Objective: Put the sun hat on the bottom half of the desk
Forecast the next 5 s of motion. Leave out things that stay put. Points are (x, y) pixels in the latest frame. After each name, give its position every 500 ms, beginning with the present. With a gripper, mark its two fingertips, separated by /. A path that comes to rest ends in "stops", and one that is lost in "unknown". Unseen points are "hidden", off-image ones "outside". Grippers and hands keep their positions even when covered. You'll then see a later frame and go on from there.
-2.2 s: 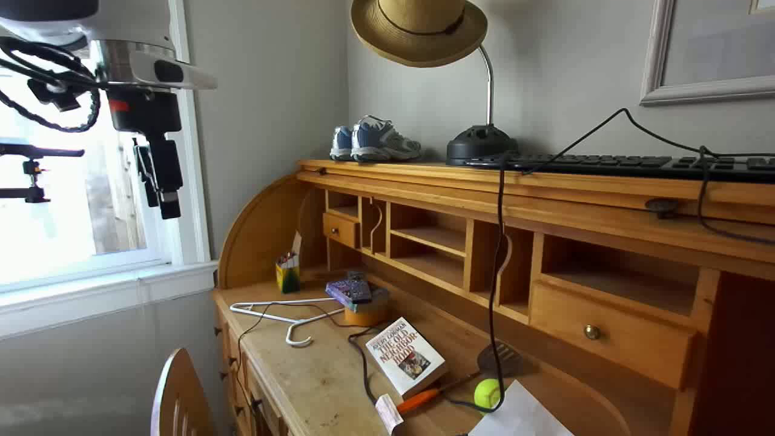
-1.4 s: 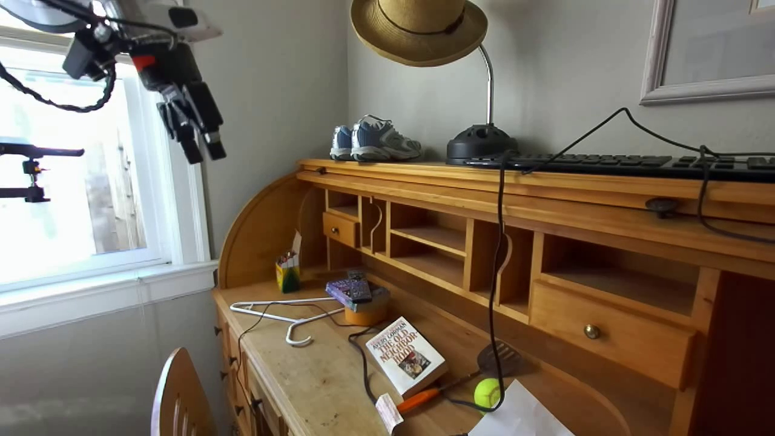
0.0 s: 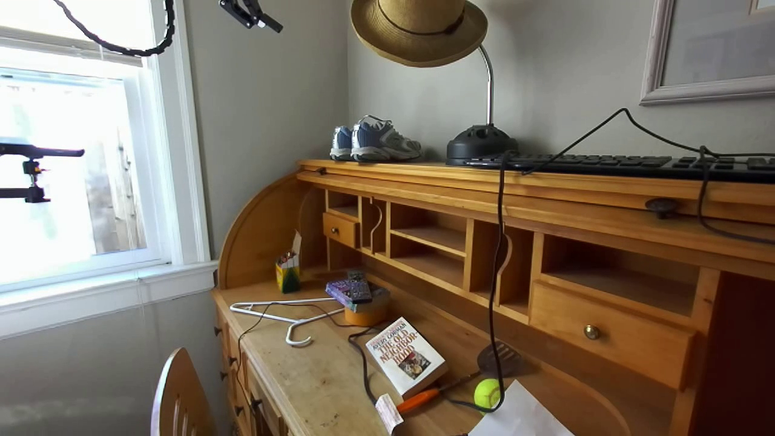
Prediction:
straw sun hat: (419, 21) (419, 21) (419, 21) (419, 21) (420, 21) (421, 21) (421, 21) (371, 23) (375, 12) (375, 26) (364, 60)
gripper: outside/(283, 28) outside/(283, 28) outside/(298, 18) outside/(323, 12) outside/(334, 24) (360, 2)/(351, 22) (360, 13)/(359, 14) outside outside outside outside

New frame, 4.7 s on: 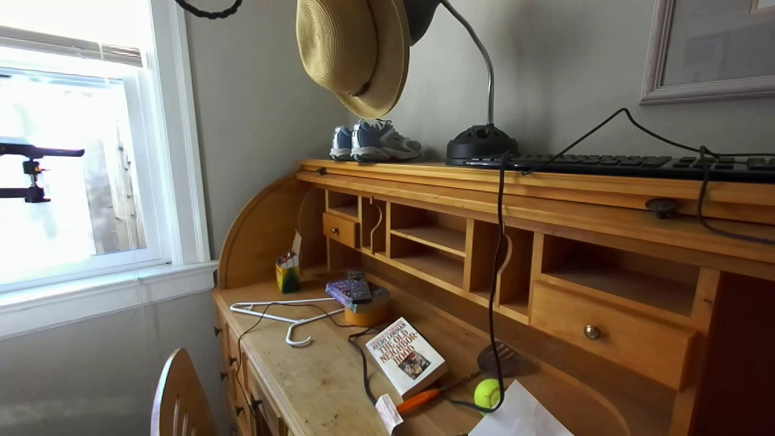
straw sun hat: (355, 44) (362, 82) (347, 134) (335, 186) (322, 225) (325, 255) (372, 296) (390, 311) (386, 306) (392, 326) (412, 352)
gripper: outside (335, 5)/(334, 6) (318, 56)/(317, 57) (320, 99)/(318, 101) (323, 136)/(322, 138) (329, 147)/(327, 148) (373, 186)/(371, 187) (403, 180)/(402, 182) (398, 203)/(397, 206) (403, 212)/(402, 214) (423, 242)/(423, 244)

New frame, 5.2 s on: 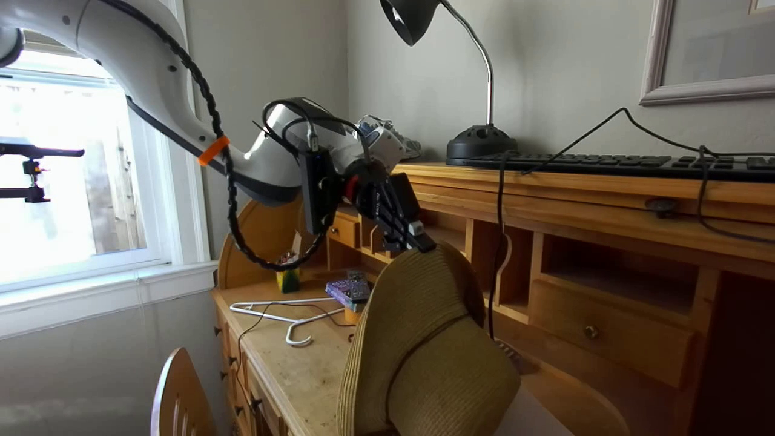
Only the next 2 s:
straw sun hat: (423, 357) (424, 354) (407, 356) (384, 360) (377, 368)
gripper: (434, 246)/(434, 248) (427, 246)/(426, 248) (397, 259)/(397, 260) (370, 276)/(369, 277) (357, 273)/(349, 279)

